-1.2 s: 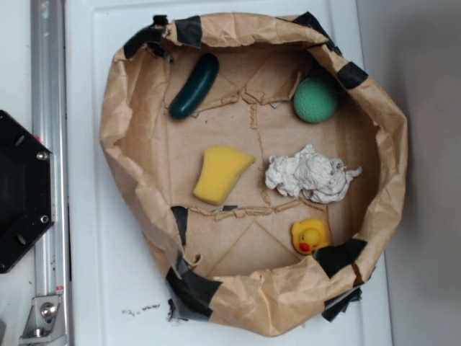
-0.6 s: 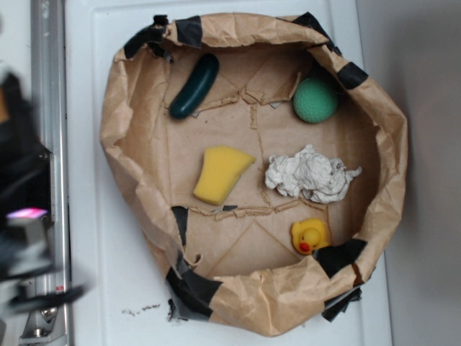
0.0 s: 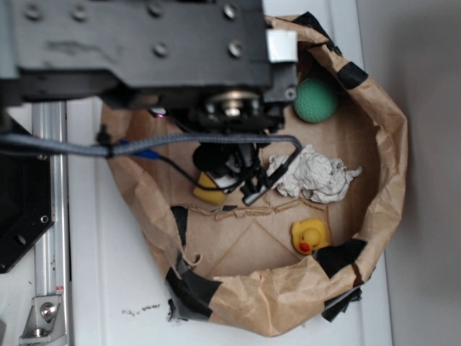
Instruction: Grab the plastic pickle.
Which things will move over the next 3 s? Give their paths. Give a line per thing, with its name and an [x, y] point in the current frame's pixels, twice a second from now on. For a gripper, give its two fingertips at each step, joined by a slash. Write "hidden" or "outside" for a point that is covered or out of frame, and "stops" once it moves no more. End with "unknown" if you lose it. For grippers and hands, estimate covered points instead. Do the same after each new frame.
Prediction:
dark green plastic pickle: hidden hidden [195, 86] [206, 91] [212, 94] [209, 102] [201, 120]
yellow sponge: [221, 173] [221, 173] [221, 173] [221, 173] [221, 173] [221, 177] [220, 187]
black robot gripper: [210, 157]/[170, 112] [219, 117]/[182, 75] [222, 105]/[186, 66] [222, 106]/[196, 73] [221, 107]/[203, 78] [216, 115]/[203, 88] [208, 136]/[196, 107]

